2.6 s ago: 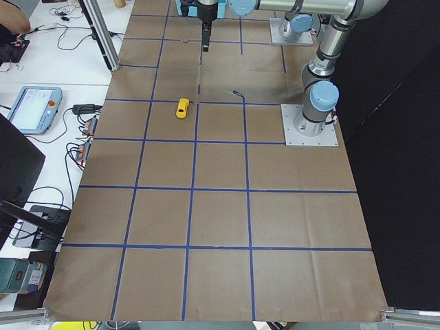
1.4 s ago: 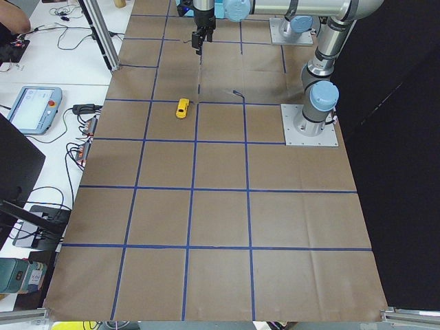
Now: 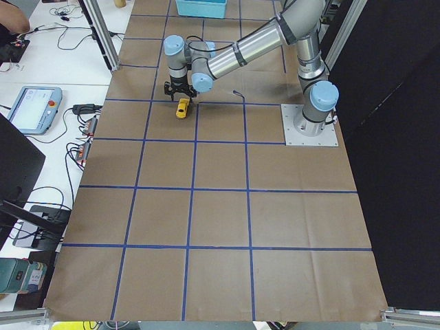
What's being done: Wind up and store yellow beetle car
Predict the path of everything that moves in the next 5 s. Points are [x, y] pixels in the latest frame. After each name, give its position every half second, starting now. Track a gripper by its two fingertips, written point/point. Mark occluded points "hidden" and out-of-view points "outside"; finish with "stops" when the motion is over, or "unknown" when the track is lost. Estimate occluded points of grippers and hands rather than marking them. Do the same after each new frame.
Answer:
yellow beetle toy car: [182, 108] [181, 108] [181, 107] [182, 103] [183, 99] [184, 99] [183, 101] [183, 103] [182, 104] stops

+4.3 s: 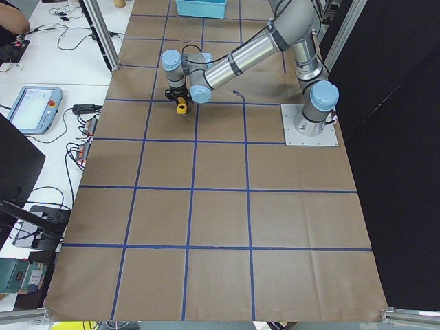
yellow beetle toy car: [181, 105] [181, 107] [181, 108] [181, 110] [181, 113] [181, 115] [180, 117] [180, 118] [180, 119] [180, 121] [179, 123]
robot's left gripper: [179, 104]/[188, 104] [179, 105]/[187, 105] [179, 106]/[188, 106] [179, 109]/[188, 109] [179, 111]/[187, 111] [178, 112]/[187, 112] [178, 115]/[186, 115] [177, 116]/[186, 116] [177, 118]/[186, 118] stops

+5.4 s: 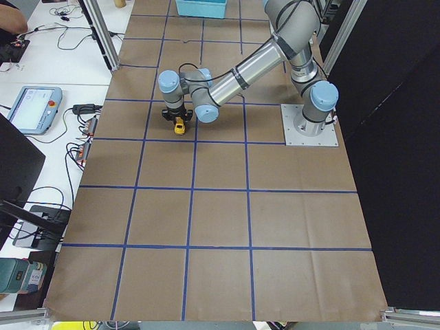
yellow beetle toy car: [179, 125] [179, 128] [179, 129] [179, 130] [179, 131] [179, 132] [179, 133] [179, 134] [179, 135] [179, 136] [180, 132]
robot's left gripper: [177, 123]/[185, 123] [176, 125]/[185, 126] [176, 126]/[185, 126] [176, 128]/[185, 128] [176, 128]/[185, 128] [176, 130]/[185, 130] stops

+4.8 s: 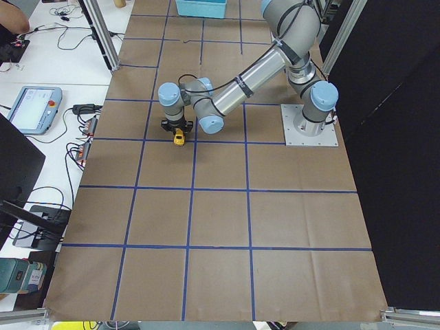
yellow beetle toy car: [179, 137] [182, 121] [185, 105] [188, 86] [192, 48] [195, 26] stops
robot's left gripper: [176, 133]/[185, 134] [176, 133]/[186, 133] [175, 124]/[193, 122] [186, 87]/[203, 80] [196, 60]/[208, 50] [198, 52]/[204, 39] stops
robot's right gripper: outside outside outside outside outside outside outside [201, 1]/outside [200, 11]/[187, 7] [202, 17]/[188, 14] [206, 19]/[193, 17]

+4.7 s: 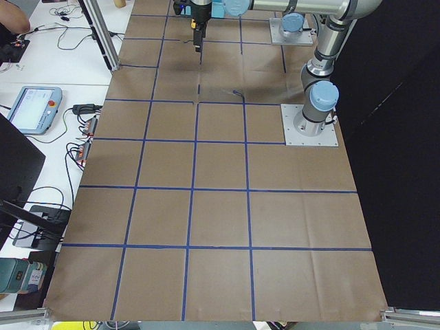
yellow beetle toy car: [195, 23] [195, 23] [195, 23] [195, 23] [192, 18] [189, 12] hidden hidden hidden hidden hidden
robot's right gripper: [203, 18]/[190, 15] [207, 20]/[194, 18] [208, 20]/[195, 18] [207, 22]/[196, 20] [204, 21]/[197, 19] [199, 16]/[192, 13] [194, 1]/outside outside outside outside outside

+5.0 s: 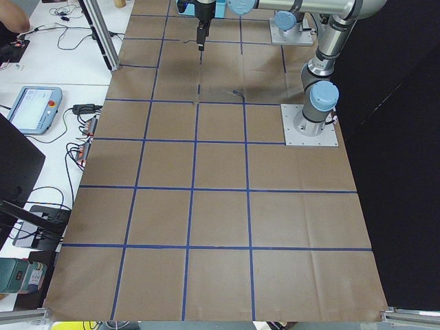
robot's right gripper: outside outside outside [210, 2]/outside [213, 3]/outside outside outside outside outside outside outside

